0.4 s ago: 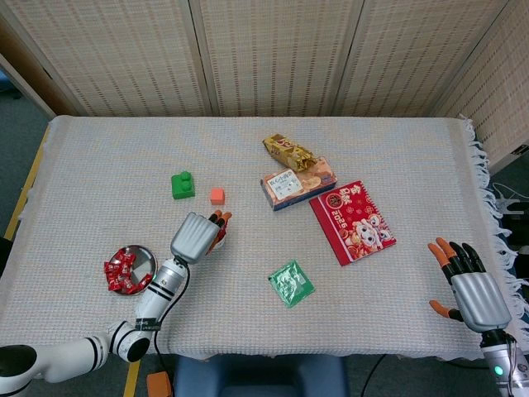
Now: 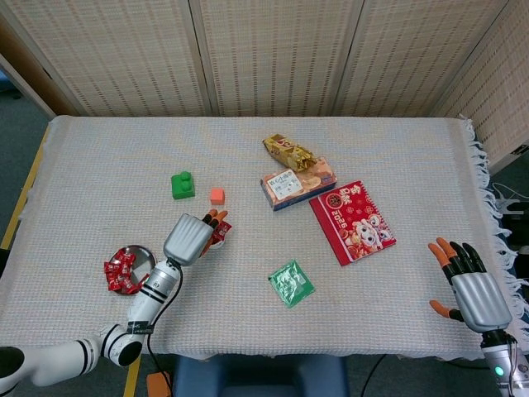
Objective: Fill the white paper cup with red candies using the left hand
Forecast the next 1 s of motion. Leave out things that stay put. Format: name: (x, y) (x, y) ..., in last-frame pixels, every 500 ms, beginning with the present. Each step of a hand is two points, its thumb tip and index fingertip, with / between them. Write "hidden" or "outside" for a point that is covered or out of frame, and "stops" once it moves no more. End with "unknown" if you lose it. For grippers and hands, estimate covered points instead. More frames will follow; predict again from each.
left robot hand: (212, 239)/(226, 212) (165, 261)/(179, 230) (69, 309)/(66, 265)
right robot hand: (431, 302)/(429, 245) (428, 304)/(425, 246) (420, 313)/(416, 257)

